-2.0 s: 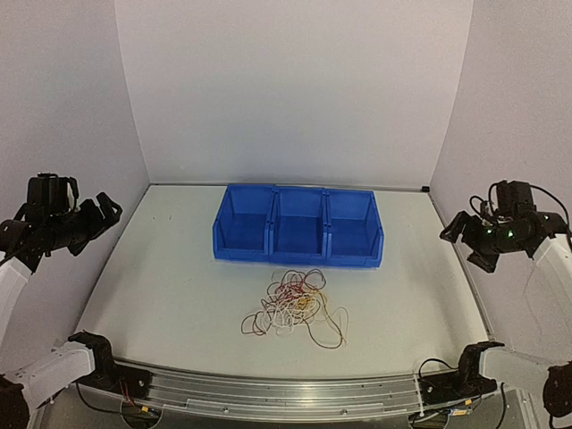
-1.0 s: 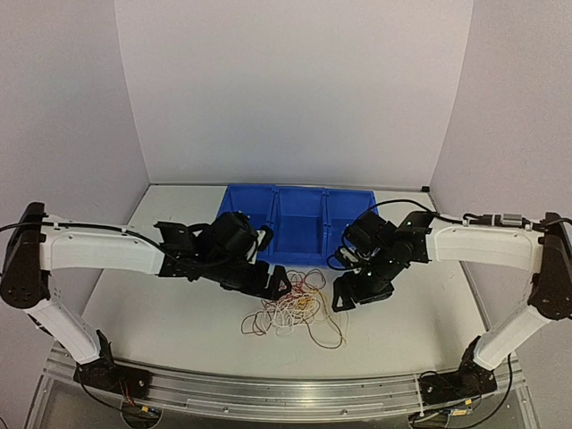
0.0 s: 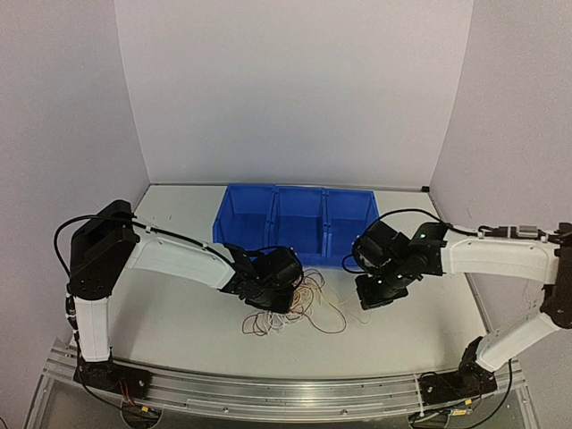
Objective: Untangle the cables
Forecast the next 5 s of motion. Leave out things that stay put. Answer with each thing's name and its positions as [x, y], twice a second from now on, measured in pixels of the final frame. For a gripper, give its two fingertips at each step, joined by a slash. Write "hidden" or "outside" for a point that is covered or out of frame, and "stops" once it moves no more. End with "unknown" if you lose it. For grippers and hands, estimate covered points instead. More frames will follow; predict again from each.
yellow cable: [329, 302] [418, 273] [463, 250] [419, 196] [367, 150] [361, 146] [355, 143] [351, 163] [351, 211] [353, 223] [352, 229]
red cable: [309, 307] [257, 293] [243, 294] [257, 297] stops
red cable: [297, 291] [249, 287] [231, 288] [240, 288] stops
tangled bundle of white, red and yellow cables: [281, 307] [231, 307] [218, 309] [230, 307] stops
robot's left gripper: [276, 301]/[285, 303] [226, 299]/[228, 299] [214, 299]/[215, 299] [217, 294]/[238, 294] [210, 282]/[247, 280] [205, 278]/[243, 277] [203, 278]/[241, 276] [201, 282]/[238, 280] [200, 283]/[237, 281] [201, 286]/[238, 284] [201, 290]/[239, 287]
robot's right gripper: [364, 301]/[364, 301] [451, 243]/[451, 243] [493, 204]/[493, 204] [436, 133]/[436, 133] [391, 63]/[391, 63] [366, 30]/[366, 30] [374, 22]/[374, 22] [358, 112]/[358, 112] [368, 176]/[368, 176] [375, 208]/[375, 208] [362, 232]/[363, 233]

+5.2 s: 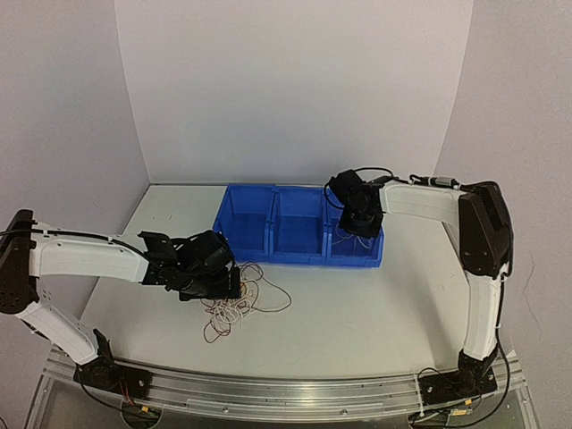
red cable: [257, 297] [257, 297] [257, 297] [257, 297] [257, 297] [261, 298] [266, 298] [297, 267] [315, 259] [359, 244] [410, 225]
tangled bundle of white, red and yellow cables: [230, 307] [230, 307] [230, 307] [230, 307] [230, 307] [232, 306] [235, 305] [223, 305] [215, 306] [212, 307] [209, 308]
robot's left gripper: [201, 290]/[239, 287] [203, 290]/[240, 288] [203, 292]/[240, 288] [197, 292]/[232, 286] [217, 293]/[233, 291] [233, 297]/[234, 297] [239, 294]/[240, 295] [228, 284]/[231, 284] [204, 295]/[216, 295] [195, 302]/[205, 301] [194, 305]/[203, 304]
robot's right gripper: [356, 229]/[365, 231] [349, 208]/[374, 212] [338, 221]/[363, 219] [281, 272]/[300, 260] [267, 291]/[281, 277] [263, 287]/[274, 272] [278, 282]/[278, 282] [358, 230]/[358, 230] [413, 213]/[413, 213] [481, 161]/[481, 161] [498, 146]/[499, 146]

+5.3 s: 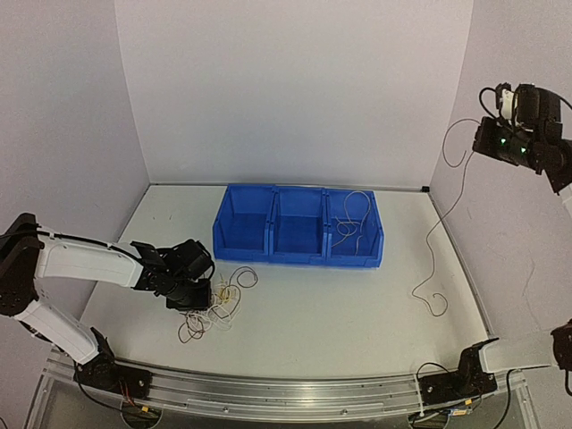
red cable: [445, 213] [405, 181] [342, 161] [326, 148] [313, 152] [298, 187] [299, 202] [301, 209] [298, 214] [299, 221] [300, 224]
robot's left gripper: [198, 303]/[208, 302] [200, 301]/[212, 300] [202, 299]/[215, 298] [205, 296]/[219, 295] [205, 295]/[218, 294] [206, 294]/[220, 293] [206, 296]/[220, 295] stops
robot's right gripper: [476, 135]/[476, 135] [428, 91]/[428, 91] [361, 63]/[361, 63] [348, 51]/[348, 51] [330, 74]/[330, 74] [305, 161]/[305, 161] [325, 169]/[325, 169] [335, 172]/[335, 172] [309, 188]/[309, 188] [305, 200]/[305, 200] [298, 218]/[303, 215]

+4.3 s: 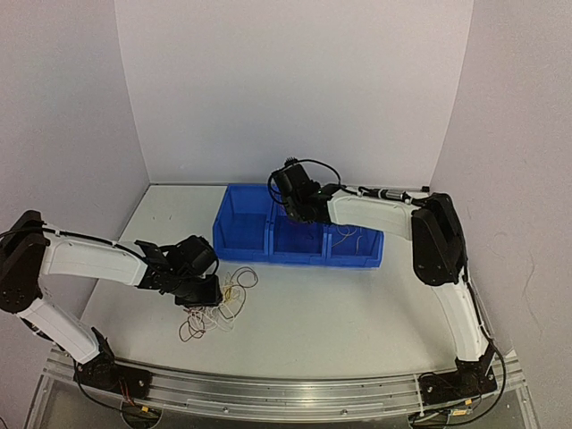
red cable: [232, 292] [232, 292] [232, 292] [233, 292] [241, 292] [263, 300] [263, 300] [263, 300] [268, 298] [286, 260] [316, 262]
tangled bundle of white, red and yellow cables: [211, 309] [211, 309] [211, 309] [212, 309] [225, 311] [245, 317] [245, 317] [245, 317] [244, 315] [242, 294] [225, 300]
robot's left gripper: [207, 299]/[221, 298] [206, 300]/[220, 299] [206, 299]/[220, 299] [210, 298]/[221, 297] [233, 299]/[234, 299] [256, 307]/[257, 308] [254, 309]/[255, 309] [252, 309]/[253, 309] [246, 306]/[247, 306] [238, 280]/[238, 280] [200, 300]/[216, 299]
robot's right gripper: [306, 195]/[307, 195] [303, 206]/[304, 206] [296, 223]/[304, 219] [286, 222]/[311, 210] [276, 279]/[293, 260] [276, 305]/[287, 288] [278, 310]/[284, 298] [278, 307]/[281, 301] [288, 297]/[288, 297] [360, 237]/[360, 237] [425, 226]/[425, 226]

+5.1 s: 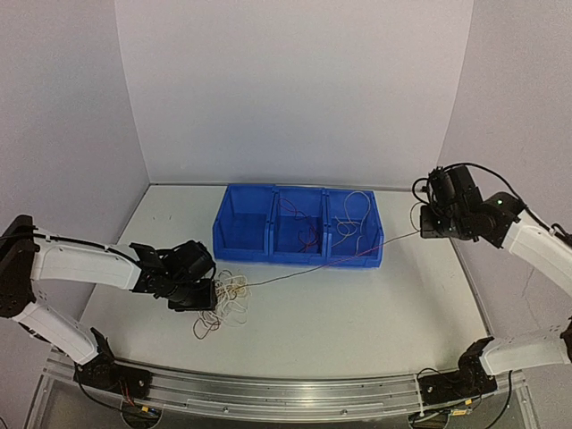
red cable: [324, 263] [366, 227] [403, 200] [413, 201] [384, 244] [369, 269] [362, 282] [367, 291] [349, 286] [322, 287] [311, 288]
tangled bundle of white, red and yellow cables: [221, 302] [240, 293] [265, 291] [258, 293] [254, 294] [250, 295] [248, 295] [246, 293] [231, 290] [224, 288] [225, 287]
robot's left gripper: [196, 302]/[215, 301] [199, 308]/[211, 308] [202, 304]/[203, 304] [185, 307]/[187, 307] [179, 282]/[214, 279] [263, 274]/[294, 280] [285, 296]/[302, 301] [292, 298]/[292, 298] [265, 279]/[265, 279] [264, 265]/[264, 265] [266, 266]/[266, 266]
robot's right gripper: [432, 220]/[433, 220] [497, 124]/[498, 124] [516, 76]/[516, 76] [523, 66]/[524, 66] [420, 210]/[421, 210] [431, 249]/[431, 249] [437, 251]/[437, 251] [435, 254]/[465, 258] [419, 250]/[451, 243] [339, 291]/[356, 268] [303, 298]/[310, 269]

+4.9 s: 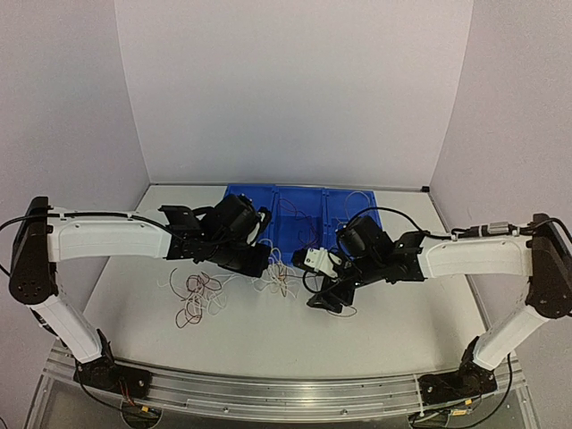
red cable: [313, 288] [306, 288] [310, 274] [364, 261] [449, 253] [425, 243] [364, 202] [310, 171] [302, 183] [306, 204] [303, 219]
tangled bundle of white, red and yellow cables: [225, 287] [225, 287] [224, 289] [208, 295] [203, 297] [204, 296] stops
robot's left gripper: [266, 266]/[266, 266] [266, 270]/[266, 270] [247, 269]/[247, 269] [194, 286]/[194, 286] [183, 289]/[183, 289] [190, 290]/[190, 290] [201, 286]/[201, 286] stops
robot's right gripper: [309, 303]/[317, 274] [294, 285]/[298, 266] [322, 253]/[322, 253] [418, 231]/[419, 231] [495, 205]/[495, 205] [469, 186]/[469, 186] [389, 135]/[389, 135] [324, 81]/[325, 81] [332, 88]/[332, 88] [316, 159]/[316, 159] [314, 190]/[314, 190]

